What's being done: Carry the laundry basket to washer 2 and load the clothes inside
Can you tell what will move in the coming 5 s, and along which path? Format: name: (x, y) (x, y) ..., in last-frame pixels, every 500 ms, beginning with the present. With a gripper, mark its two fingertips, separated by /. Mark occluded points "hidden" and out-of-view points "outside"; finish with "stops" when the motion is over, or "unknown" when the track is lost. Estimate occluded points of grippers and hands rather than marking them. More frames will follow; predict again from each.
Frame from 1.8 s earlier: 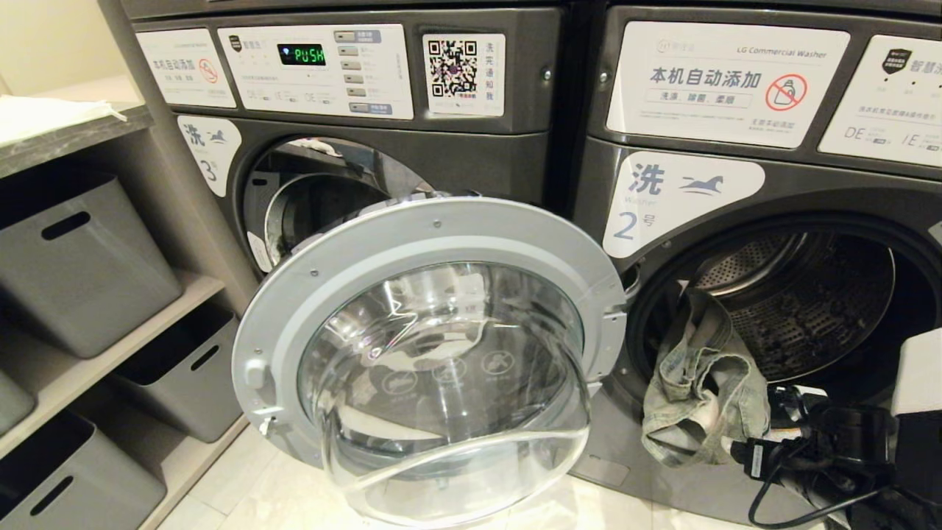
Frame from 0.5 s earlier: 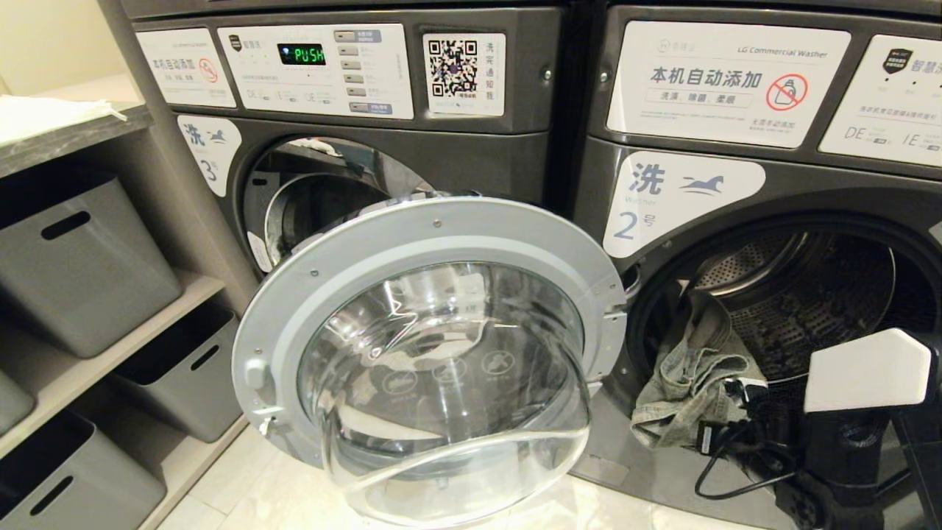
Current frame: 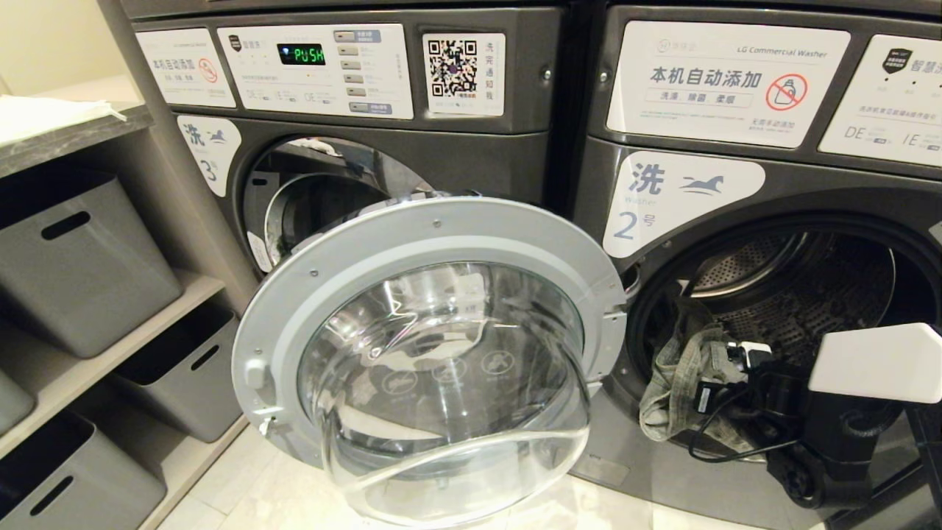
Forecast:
grey-green garment: (699, 375) (696, 352) (696, 349) (698, 350) (698, 350) (698, 350) (698, 350) (698, 350) (701, 344) (705, 336) (710, 328)
robot's right gripper: (707, 379)/(709, 379) (701, 321)/(703, 321) (710, 299)/(720, 299) (697, 328)/(738, 329) (696, 360)/(743, 366) (714, 373)/(716, 373) (699, 374)/(701, 374) (696, 369)/(698, 369) (700, 366)/(702, 366) (711, 376)/(713, 376) (710, 368)/(712, 368)

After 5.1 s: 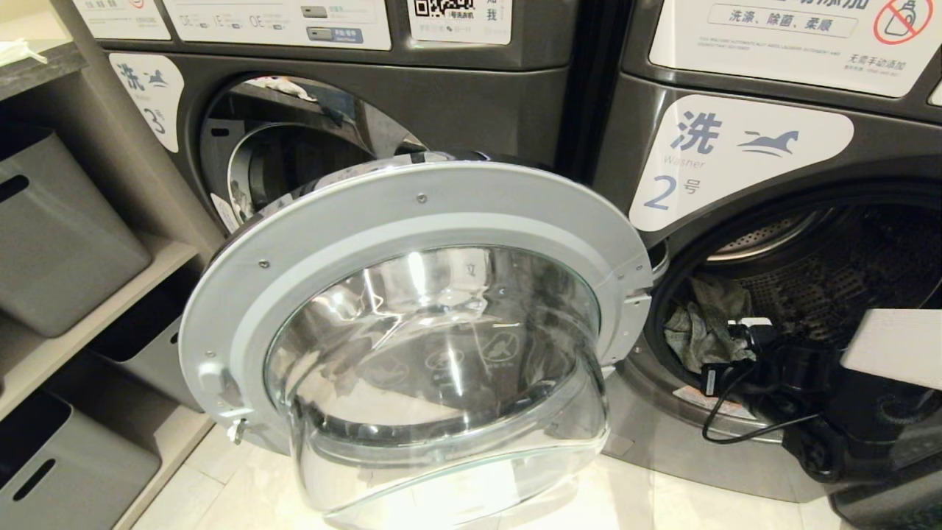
robot's right gripper: (709, 358)/(711, 358) (702, 314)/(704, 314) (730, 286)/(733, 286) (748, 330)/(751, 330) (739, 358)/(741, 358) (731, 359)/(733, 360) (721, 344)/(723, 345) (716, 321)/(718, 321) (728, 316)/(730, 317) (745, 395)/(748, 395) (796, 445)/(799, 445)

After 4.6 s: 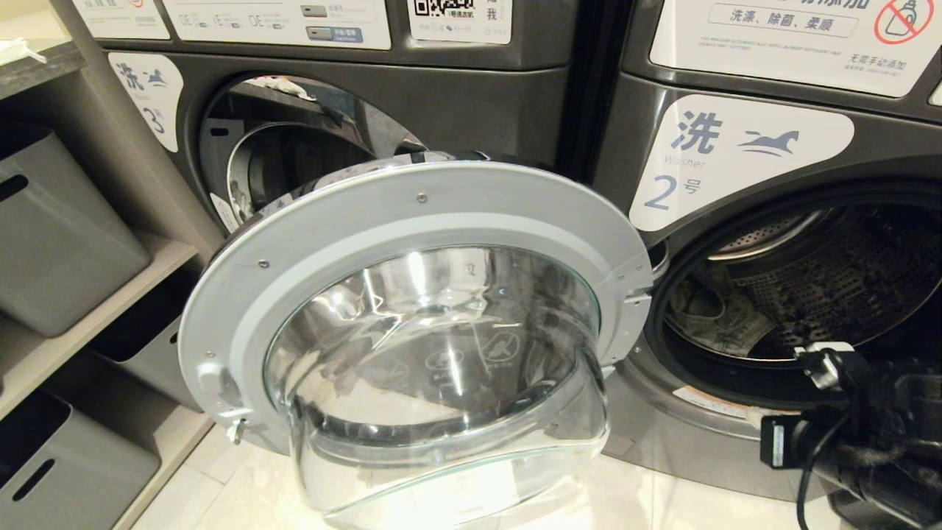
grey-green garment: (717, 314) (717, 314) (717, 314) (717, 314) (717, 314) (717, 314) (717, 314) (717, 314) (712, 320) (703, 332) (699, 336)
robot's right gripper: (752, 411)/(755, 411) (806, 455)/(809, 455) outside outside outside stops

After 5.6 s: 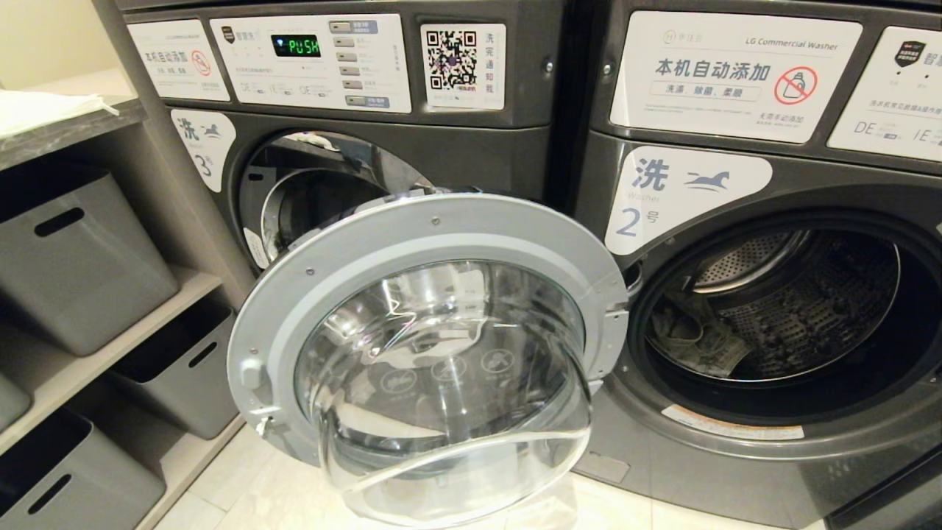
grey-green garment: (699, 336) (686, 313) (678, 309) (650, 300) (618, 289) (587, 279) (560, 269) stops
round glass washer door: (431, 356) (439, 317) (435, 311) (401, 315) (372, 309) (343, 303) (319, 297) (324, 290) stops

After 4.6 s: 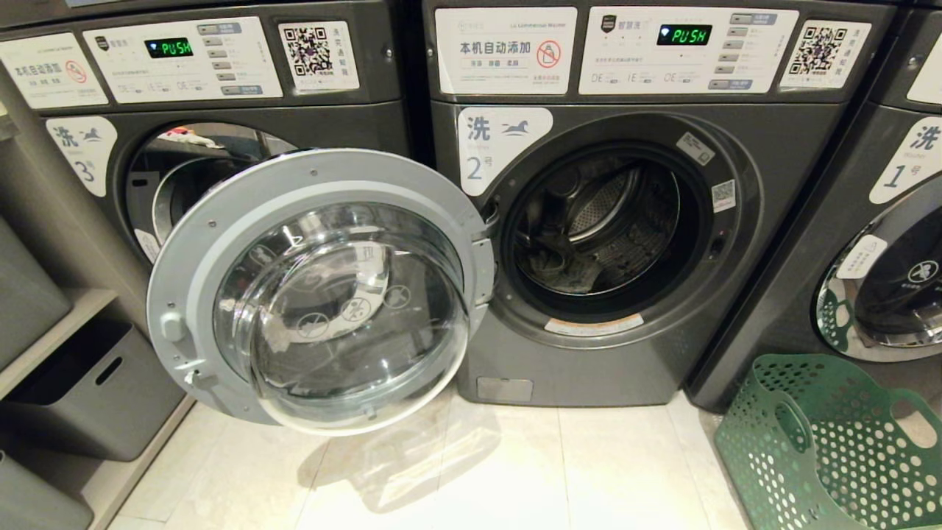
round glass washer door: (324, 290) (323, 290) (323, 290) (322, 290) (321, 290) (321, 291) (330, 320) (451, 340) (558, 329) (617, 297) (643, 277)
robot's left gripper: outside outside (66, 209)/(70, 208) (111, 236)/(113, 236) (153, 226)/(155, 225) (185, 239)/(186, 238) (198, 265)/(199, 263) (209, 390)/(210, 389) (61, 439)/(63, 438) outside outside
robot's right gripper: outside outside outside outside outside outside outside outside outside outside (809, 374)/(812, 374)

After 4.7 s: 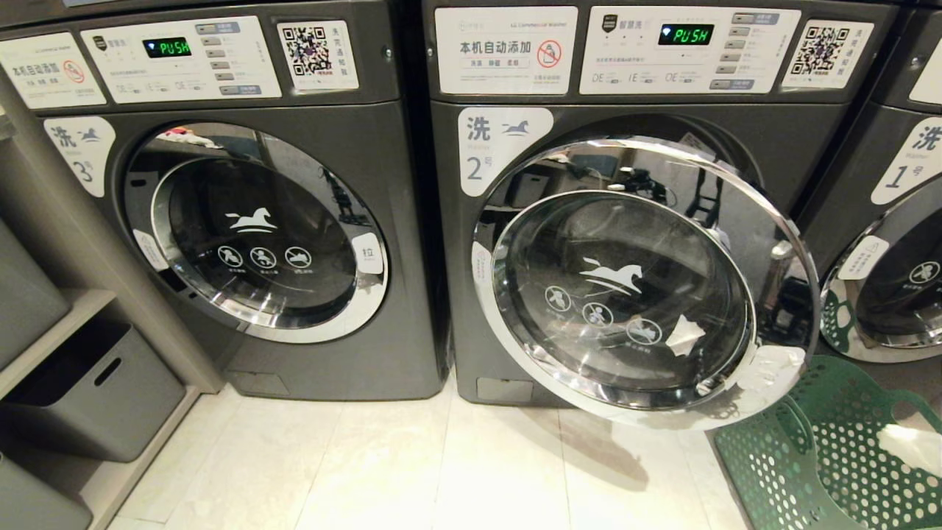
round glass washer door: (645, 283) (642, 272) (639, 261) (638, 255) (633, 247) (627, 240) (623, 235) (620, 233) stops
robot's right gripper: (882, 430)/(885, 430) (779, 347)/(782, 347) (769, 317)/(771, 317) (769, 324)/(772, 325) (759, 300)/(761, 300) (744, 279)/(746, 280) (739, 273)/(741, 273) (739, 261)/(741, 261) stops

